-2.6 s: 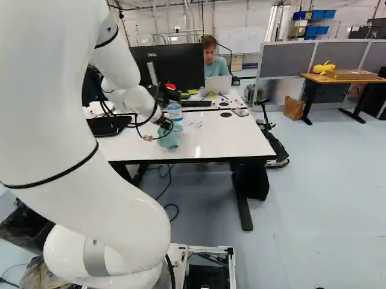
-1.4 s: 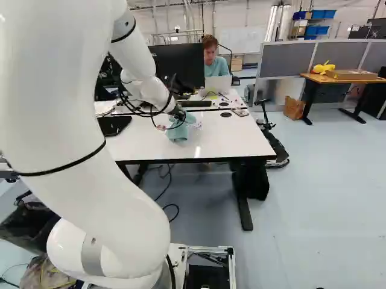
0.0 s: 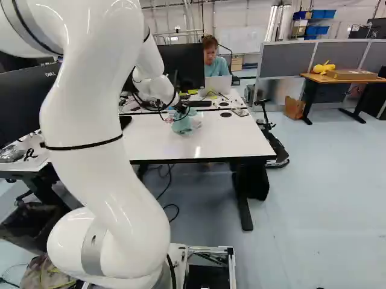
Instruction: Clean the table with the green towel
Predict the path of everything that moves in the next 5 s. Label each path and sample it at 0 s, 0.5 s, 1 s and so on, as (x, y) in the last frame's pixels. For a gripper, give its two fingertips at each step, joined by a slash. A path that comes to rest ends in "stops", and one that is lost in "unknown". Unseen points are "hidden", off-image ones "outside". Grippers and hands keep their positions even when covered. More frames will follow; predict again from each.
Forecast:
green towel: (183, 121) (183, 123) (183, 127) (183, 129) (184, 130) (186, 131) (191, 130) (195, 128) (194, 126) (193, 124) (189, 125)
robot's right gripper: (185, 113)/(187, 114) (186, 117)/(187, 117) (186, 124)/(187, 124) (185, 125)/(187, 126) (185, 128)/(186, 128) (187, 128)/(189, 129) (195, 128)/(197, 128) (203, 126)/(204, 126) (203, 122)/(205, 123) (197, 121)/(199, 121) (191, 122)/(193, 123)

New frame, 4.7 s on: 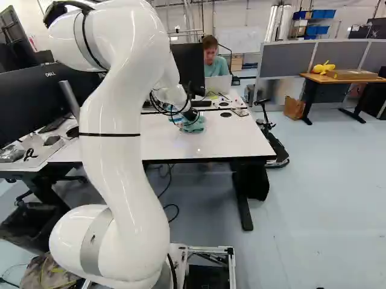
green towel: (193, 123) (186, 126) (184, 130) (189, 130) (196, 127) (198, 125) (193, 125) (188, 127) (186, 132) (183, 132) (178, 133)
robot's right gripper: (195, 121)/(196, 121) (189, 124)/(190, 124) (188, 127)/(189, 127) (196, 126)/(197, 126) (204, 124)/(205, 124) (203, 121)/(205, 121) (196, 122)/(197, 123) (189, 125)/(191, 125) (189, 129)/(191, 129) (188, 126)/(189, 127) (179, 127)/(181, 127)

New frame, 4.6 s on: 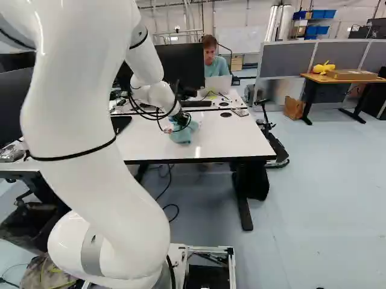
green towel: (183, 131) (177, 134) (174, 134) (176, 132) (178, 128) (181, 124) (182, 125) (182, 127) (182, 127) (182, 126) (183, 124)
robot's right gripper: (186, 126)/(188, 126) (178, 128)/(179, 128) (175, 129)/(177, 129) (178, 126)/(179, 126) (181, 122)/(182, 122) (184, 119)/(185, 119) (185, 121)/(186, 121) (185, 124)/(186, 124) (185, 124)/(186, 125) (185, 125)/(186, 125) (188, 122)/(190, 123)

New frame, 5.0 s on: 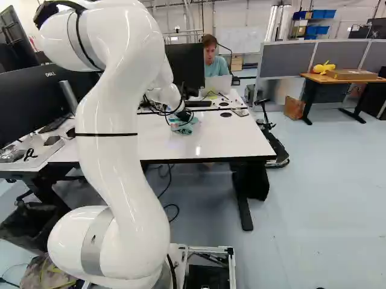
green towel: (183, 124) (188, 123) (194, 124) (196, 126) (190, 128) (185, 127) (183, 124) (187, 122) (194, 122) (196, 124) (193, 127)
robot's right gripper: (188, 122)/(190, 123) (194, 122)/(195, 122) (201, 121)/(202, 122) (203, 124)/(205, 124) (196, 126)/(198, 126) (189, 126)/(190, 126) (188, 122)/(190, 123) (193, 120)/(195, 120) (201, 120)/(202, 120) (204, 122)/(206, 122) (200, 125)/(201, 126)

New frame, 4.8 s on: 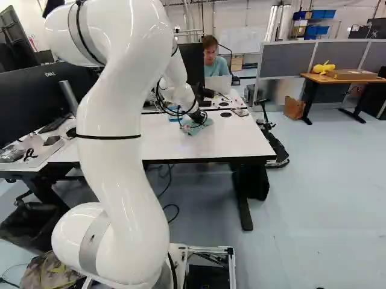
green towel: (195, 126) (190, 129) (186, 130) (184, 130) (182, 132) (180, 134) (182, 129) (185, 125) (188, 122) (191, 119) (194, 116)
robot's right gripper: (202, 124)/(203, 125) (196, 127)/(198, 128) (192, 127)/(194, 127) (188, 123)/(189, 124) (183, 127)/(184, 127) (182, 129)/(183, 130) (186, 123)/(187, 123) (190, 119)/(191, 119) (192, 115)/(194, 115) (195, 112)/(197, 112) (199, 110)/(200, 110)

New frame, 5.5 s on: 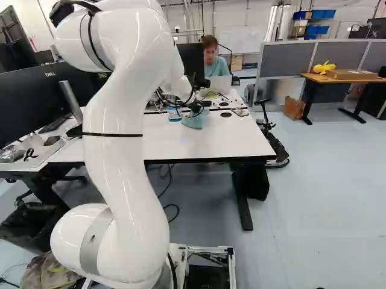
green towel: (195, 118) (195, 120) (195, 121) (192, 122) (186, 124) (187, 125) (190, 126) (195, 124) (197, 122) (192, 120) (187, 122)
robot's right gripper: (199, 113)/(200, 113) (199, 118)/(201, 118) (198, 120)/(200, 121) (196, 122)/(197, 122) (189, 124)/(190, 125) (188, 127)/(190, 127) (196, 125)/(197, 126) (203, 123)/(204, 123) (203, 120)/(204, 120) (196, 120)/(198, 120) (190, 122)/(191, 123)

